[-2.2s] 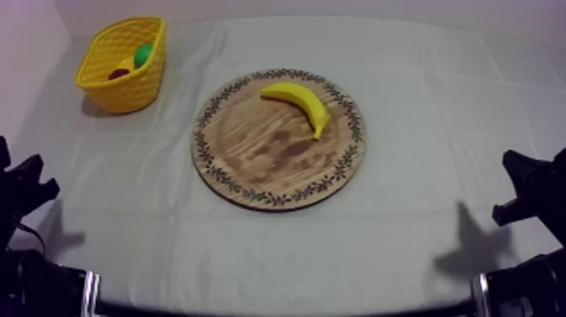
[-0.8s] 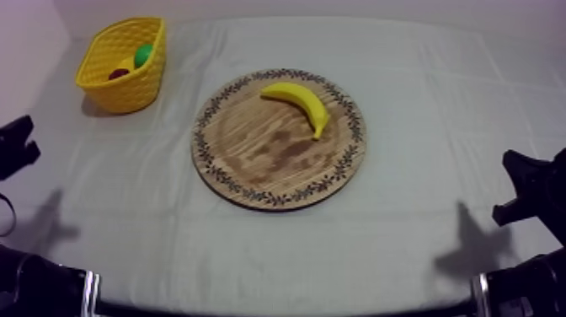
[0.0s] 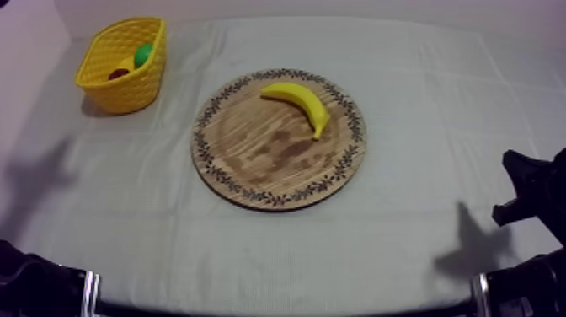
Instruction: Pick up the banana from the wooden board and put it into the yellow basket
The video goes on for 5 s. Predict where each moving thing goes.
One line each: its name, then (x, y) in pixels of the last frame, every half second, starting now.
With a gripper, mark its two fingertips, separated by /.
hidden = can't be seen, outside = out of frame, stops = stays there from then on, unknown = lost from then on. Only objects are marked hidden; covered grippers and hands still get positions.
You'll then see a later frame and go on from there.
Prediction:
robot's left gripper: outside outside outside outside outside (282, 43)/(282, 43) (289, 54)/(293, 53) (267, 55)/(305, 46) (255, 64)/(308, 49) (266, 98)/(320, 88) (276, 107)/(324, 97)

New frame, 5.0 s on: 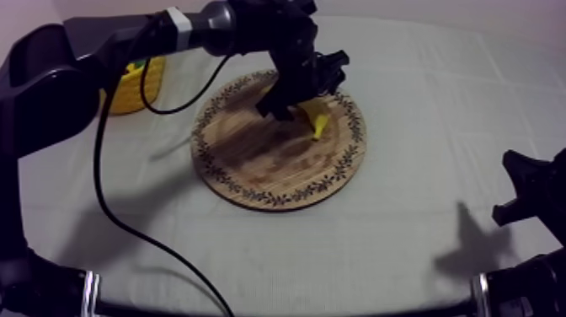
yellow banana: (302, 101) (302, 101) (299, 101) (294, 102) (270, 80) (220, 27) (172, 13) (123, 9) (74, 4) (90, 11) (103, 20)
robot's left gripper: (276, 107)/(324, 97) (279, 110)/(323, 99) (282, 114)/(323, 105) (290, 116)/(314, 111) (277, 90)/(299, 84) (221, 41)/(245, 31) (121, 18)/(144, 5) (84, 29)/(106, 18) (71, 13)/(92, 5) (86, 21)/(106, 15) (99, 34)/(119, 30)

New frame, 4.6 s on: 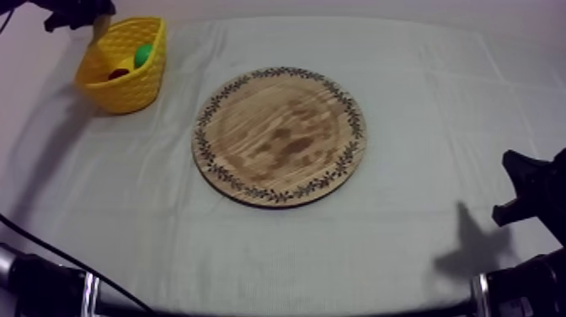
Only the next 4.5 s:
yellow banana: (94, 12) (105, 22) (119, 54) (125, 66) stops
robot's left gripper: (90, 23)/(110, 17) (98, 34)/(119, 30) (83, 36)/(126, 25) (70, 18)/(89, 11) (54, 45)/(57, 44) (28, 115)/(29, 115) (33, 152)/(33, 152) (35, 163)/(36, 163) stops

